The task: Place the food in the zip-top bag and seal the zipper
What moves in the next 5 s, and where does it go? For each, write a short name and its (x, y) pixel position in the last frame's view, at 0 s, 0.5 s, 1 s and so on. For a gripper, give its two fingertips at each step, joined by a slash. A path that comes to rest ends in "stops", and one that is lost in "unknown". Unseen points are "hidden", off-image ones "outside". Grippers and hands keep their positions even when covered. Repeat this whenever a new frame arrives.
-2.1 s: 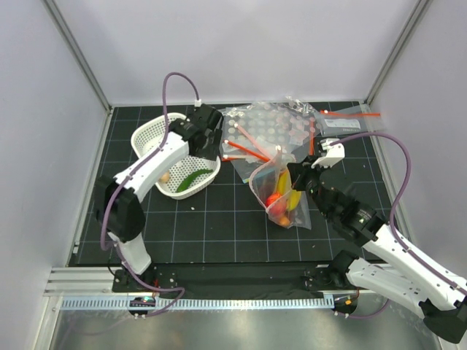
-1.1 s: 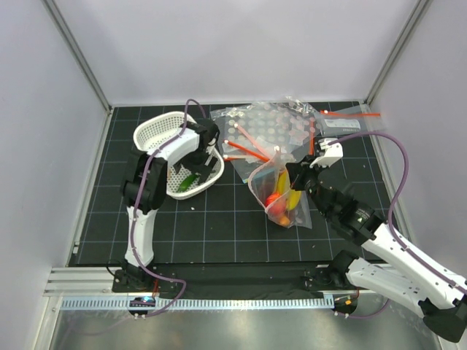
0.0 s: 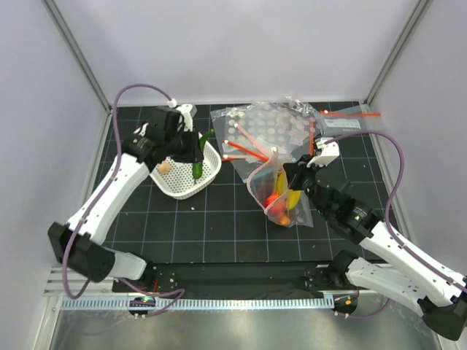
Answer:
green chili pepper: (199, 155) (250, 157) (275, 176) (274, 184) (279, 187) stops
robot's left gripper: (197, 157)/(204, 157) (249, 158)/(254, 160) (270, 166)/(286, 173) (243, 152)/(269, 162) (178, 132)/(207, 131) (158, 155)/(183, 155) (156, 167)/(179, 165) (169, 174)/(177, 173) (172, 167)/(184, 167) (152, 166)/(176, 162) (161, 173)/(177, 170)

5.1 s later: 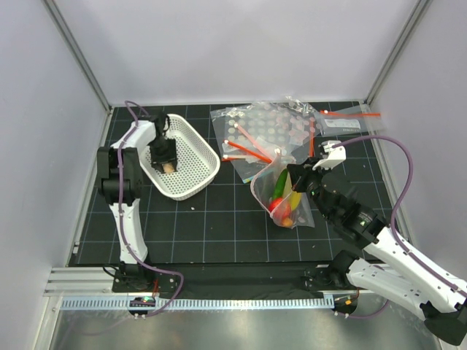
green chili pepper: (279, 186) (279, 186) (279, 186) (279, 186) (282, 185) (284, 185) (278, 187) (266, 189) (260, 188) (257, 180) (254, 172)
beige garlic bulb: (169, 167) (177, 158) hidden hidden hidden hidden hidden hidden hidden hidden (260, 191)
clear pink-zippered bag of food: (282, 192) (282, 192) (282, 192) (282, 193) (283, 195) (285, 196) (282, 195) (272, 193) (266, 191) (261, 188) (257, 186)
robot's left gripper: (165, 172)/(176, 170) (172, 161)/(181, 160) (210, 152)/(220, 152) (274, 181)/(284, 185) (269, 175)/(294, 186) (242, 169)/(268, 182) (249, 184)/(255, 187) (250, 185)/(250, 185) (251, 184)/(251, 184) (244, 177)/(244, 177) (240, 171)/(240, 171)
robot's right gripper: (290, 165)/(290, 165) (290, 165)/(290, 165) (289, 165)/(289, 165) (291, 164)/(291, 164) (296, 164)/(297, 164) (295, 164)/(296, 164) (288, 166)/(289, 166) (269, 171)/(272, 170) (261, 171)/(279, 165) (273, 149)/(291, 146) (266, 151)/(284, 148)

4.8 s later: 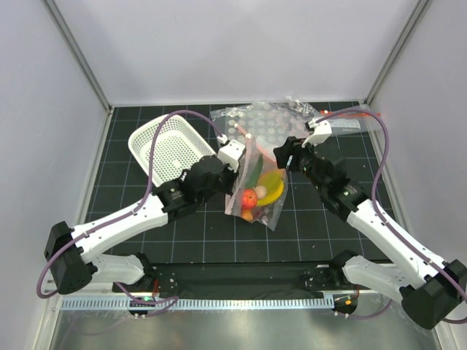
green chili pepper: (254, 173) (253, 171) (254, 171) (257, 172) (260, 173) (259, 165) (267, 211) (256, 216) (255, 216) (257, 220) (258, 221)
beige garlic bulb: (260, 192) (259, 191) (259, 190) (261, 191) (263, 192) (260, 179) (262, 233) (254, 232) (253, 233) (255, 242) (255, 246)
clear pink-zippered bag of food: (258, 186) (257, 185) (257, 185) (259, 185) (260, 186) (254, 179) (261, 218) (250, 230) (248, 233) (250, 237) (250, 238)
robot's left gripper: (238, 172)/(238, 173) (239, 171)/(239, 171) (238, 172)/(239, 172) (242, 174)/(242, 174) (241, 174)/(241, 174) (230, 166)/(243, 175) (214, 169)/(232, 188) (234, 181)/(246, 198) (241, 188)/(247, 198) (246, 196)/(248, 202) (248, 200)/(248, 201)
robot's right gripper: (274, 150)/(291, 148) (264, 147)/(279, 141) (264, 137)/(272, 131) (256, 139)/(257, 135) (251, 144)/(251, 144) (254, 144)/(254, 144) (266, 168)/(266, 168) (247, 197)/(247, 197) (244, 201)/(244, 201) (248, 203)/(248, 202) (249, 202)/(249, 202)

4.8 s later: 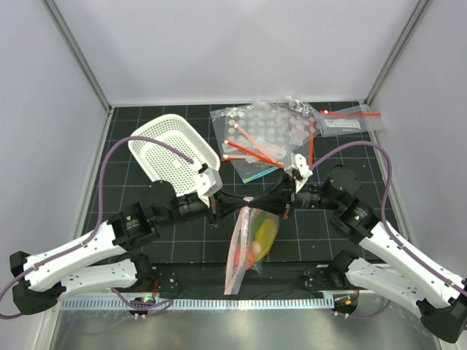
green chili pepper: (258, 222) (257, 220) (260, 218) (271, 213) (293, 199) (310, 194) (275, 179) (235, 169) (212, 179) (212, 184) (212, 188)
beige garlic bulb: (255, 248) (253, 242) (254, 240) (264, 232) (279, 216) (297, 211) (264, 199) (225, 191) (217, 201) (217, 204) (218, 206)
clear pink-zippered bag of food: (251, 239) (249, 237) (251, 233) (261, 223) (285, 205) (302, 196) (265, 183) (227, 176) (213, 186) (211, 191) (209, 196)
robot's left gripper: (248, 200)/(248, 201) (247, 200)/(248, 201) (251, 197)/(251, 198) (261, 195)/(262, 196) (260, 196)/(260, 196) (258, 191)/(258, 192) (225, 183)/(225, 183) (180, 170)/(185, 171) (152, 167)/(185, 168) (156, 175)/(184, 174) (162, 173)/(191, 174)
robot's right gripper: (248, 203)/(248, 202) (250, 201)/(250, 199) (253, 196)/(253, 195) (274, 185)/(274, 185) (310, 164)/(310, 163) (349, 156)/(349, 156) (297, 132)/(297, 133) (244, 126)/(245, 126) (243, 126)/(270, 125) (290, 163)/(315, 168) (285, 167)/(309, 173)

